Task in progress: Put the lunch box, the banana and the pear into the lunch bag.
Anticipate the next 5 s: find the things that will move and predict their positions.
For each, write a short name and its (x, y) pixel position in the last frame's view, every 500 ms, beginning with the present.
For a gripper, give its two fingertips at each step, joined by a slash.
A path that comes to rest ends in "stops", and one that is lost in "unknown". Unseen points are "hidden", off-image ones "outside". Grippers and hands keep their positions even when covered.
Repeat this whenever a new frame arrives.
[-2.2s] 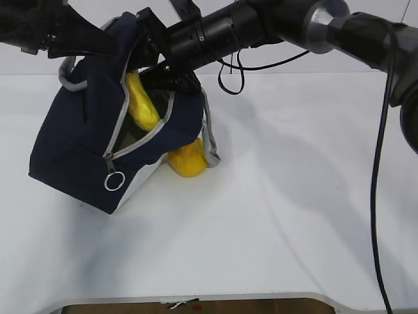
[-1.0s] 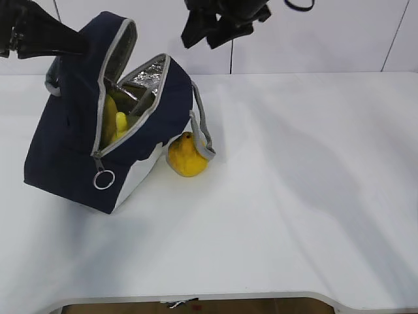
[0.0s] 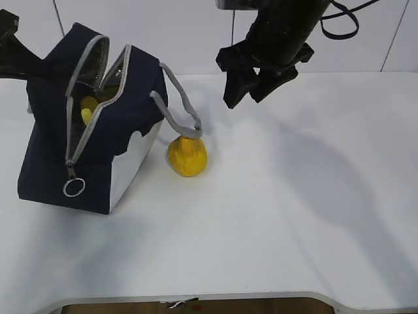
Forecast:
yellow banana: (89, 115) (83, 115) (82, 114) (81, 114) (80, 114) (80, 114) (80, 114) (80, 114) (80, 114) (80, 114) hidden
yellow pear: (187, 156) (187, 156) (187, 156) (187, 156) (187, 156) (188, 156) (188, 156) (188, 155) (187, 154) (190, 166) (160, 141)
robot's left gripper: (48, 75)/(49, 74) (32, 74)/(33, 73) (31, 74)/(32, 73) (27, 77)/(28, 76) (25, 78)/(26, 77) stops
robot's right gripper: (229, 104)/(253, 99) (218, 103)/(242, 100) (209, 137)/(232, 131) (187, 157)/(208, 144) (183, 138)/(204, 126) (179, 139)/(201, 129) (179, 140)/(201, 131) (178, 147)/(200, 139) (180, 143)/(196, 138) (180, 151)/(194, 146) (188, 169)/(201, 162)

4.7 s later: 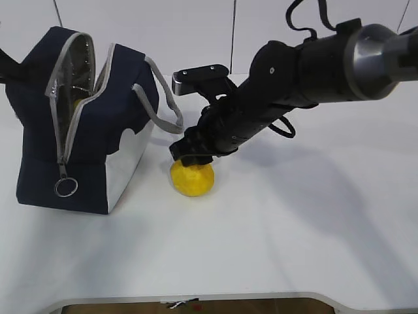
yellow banana: (80, 114) hidden hidden hidden hidden hidden (89, 113) (89, 113) (89, 113) (89, 113) (89, 117)
yellow pear: (192, 175) (135, 114) (78, 52) (73, 51) (82, 65) (94, 83) (107, 100) (110, 105) (111, 105) stops
robot's left gripper: (25, 78)/(26, 77) (24, 79)/(25, 78) (26, 79)/(27, 79) (27, 80)/(28, 79) (27, 80)/(28, 79) (27, 81)/(28, 80) (28, 82)/(29, 81) (28, 82)/(29, 81) (28, 83)/(29, 82) (29, 84)/(30, 83) (41, 80)/(42, 79)
robot's right gripper: (183, 161)/(197, 155) (165, 147)/(180, 142) (80, 24)/(100, 28) (75, 20)/(92, 26) (76, 36)/(102, 44) (94, 20)/(123, 22) (136, 62)/(164, 60) (141, 73)/(169, 74) (134, 82)/(162, 86) (142, 86)/(151, 87) (159, 87)/(160, 87)

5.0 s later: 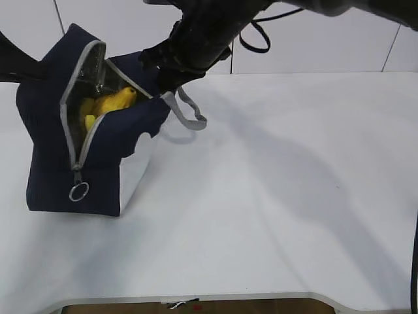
navy lunch bag: (91, 126) (144, 124) (182, 125) (188, 130) (199, 133) stops
yellow pear: (114, 105) (147, 120) (168, 131) hidden hidden hidden hidden hidden hidden hidden hidden
robot's left gripper: (44, 79)/(44, 78) (96, 76)/(97, 75) (134, 74)/(135, 73) (148, 76)/(149, 75) (146, 88)/(161, 74) (123, 78)/(140, 69) (49, 60)/(70, 58) (3, 35)/(25, 32) outside outside outside
robot's right gripper: (162, 86)/(163, 86) (197, 76)/(198, 75) (236, 54)/(237, 53) (233, 63)/(236, 61) (220, 57)/(244, 47) outside (285, 48)/(316, 38) (290, 104)/(320, 91) (259, 129)/(286, 114) (239, 203)/(262, 180) (211, 248)/(230, 223)

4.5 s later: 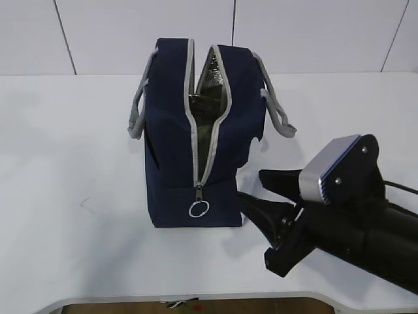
robot's right gripper: (241, 201)/(263, 179) (212, 249)/(230, 224) (191, 227)/(210, 206) (172, 224)/(190, 203) (175, 227)/(193, 207) (178, 224)/(196, 206) (180, 224)/(197, 208) (185, 219)/(195, 210) (191, 212)/(193, 211) (188, 203)/(189, 203) (218, 172)/(218, 171)

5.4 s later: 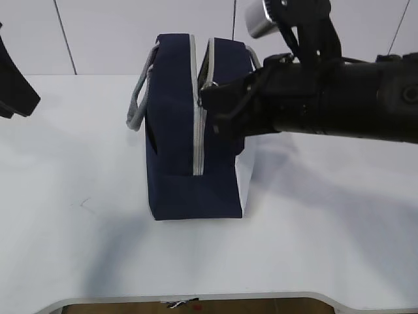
navy lunch bag: (199, 128) (195, 128) (194, 127) (192, 127) (178, 134) (166, 140) (157, 145) (154, 150) (151, 155) stops
robot's left gripper: (15, 111)/(31, 110) (67, 107)/(80, 110) (122, 119)/(142, 127) (149, 119)/(156, 122) (127, 125)/(127, 125) (112, 130)/(113, 130) (95, 135)/(95, 135) (91, 137)/(95, 141) (95, 71)/(112, 83) (116, 67)/(134, 76) (115, 61)/(134, 67)
robot's right gripper: (205, 98)/(206, 98) (191, 65)/(192, 64) (182, 60)/(183, 59) (190, 55)/(192, 55) (182, 35)/(183, 34) (177, 8)/(178, 8) (200, 21)/(201, 21) (202, 35)/(203, 35) (194, 38)/(195, 37) (191, 39)/(192, 39) (191, 39)/(191, 39)

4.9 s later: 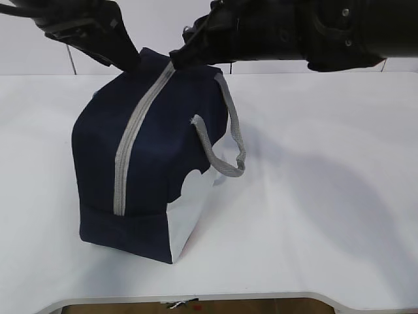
navy lunch bag: (149, 156) (149, 157) (144, 158) (139, 158) (135, 157) (132, 159) (129, 161) (128, 162) stops
robot's left gripper: (117, 62)/(137, 68) (128, 88)/(146, 91) (131, 100)/(132, 100) (126, 99)/(126, 99) (121, 90)/(121, 91) (118, 91)/(119, 91) (113, 93)/(113, 93) (111, 94)/(112, 94) stops
robot's right gripper: (191, 39)/(191, 39) (190, 39)/(191, 39) (197, 38)/(198, 38) (198, 33)/(199, 32) (205, 51)/(206, 50) (210, 79)/(210, 78) (205, 93)/(206, 93) (202, 101)/(203, 101) (202, 100)/(203, 100) (198, 93)/(214, 83) (197, 58)/(218, 45)

